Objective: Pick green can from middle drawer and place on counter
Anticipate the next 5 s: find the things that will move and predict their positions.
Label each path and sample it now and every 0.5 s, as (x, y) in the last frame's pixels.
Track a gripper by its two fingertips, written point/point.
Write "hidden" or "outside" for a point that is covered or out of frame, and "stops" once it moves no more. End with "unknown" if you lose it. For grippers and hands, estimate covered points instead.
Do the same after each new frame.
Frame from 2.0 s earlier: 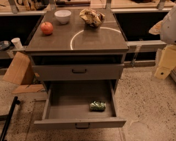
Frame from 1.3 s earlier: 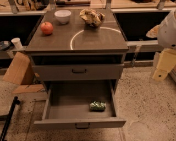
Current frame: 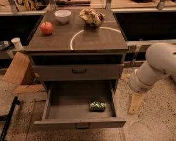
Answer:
robot gripper: (131, 114)/(124, 76) (126, 116)/(121, 81) (121, 116)/(116, 83) (114, 115)/(109, 86) (109, 114)/(104, 88) (105, 115)/(102, 89) (102, 114)/(99, 90) (101, 114)/(98, 91) (100, 113)/(97, 96) (99, 111)/(97, 100) (99, 110)/(97, 100)

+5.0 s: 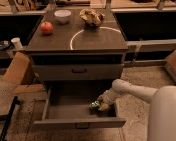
green can: (98, 105) (97, 100) (97, 96) (97, 91) (97, 81) (97, 70) (98, 59) (103, 42) (104, 36) (104, 32) (105, 26)
robot gripper: (99, 110)/(97, 100) (99, 105)/(96, 94) (99, 102)/(96, 90) (98, 97)/(95, 85) (98, 87)/(95, 74) (98, 77)/(95, 63) (99, 66)/(97, 52) (103, 49)/(102, 35) (103, 43)/(103, 29) (103, 39)/(103, 27) (103, 33)/(104, 22)

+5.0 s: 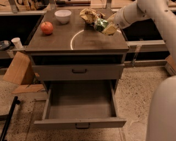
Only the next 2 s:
green can: (105, 26) (104, 23) (104, 24) (104, 31) (106, 33)
robot gripper: (103, 33)/(104, 22) (102, 29)/(104, 19) (101, 29)/(105, 20) (102, 34)/(108, 18) (103, 34)/(115, 11)

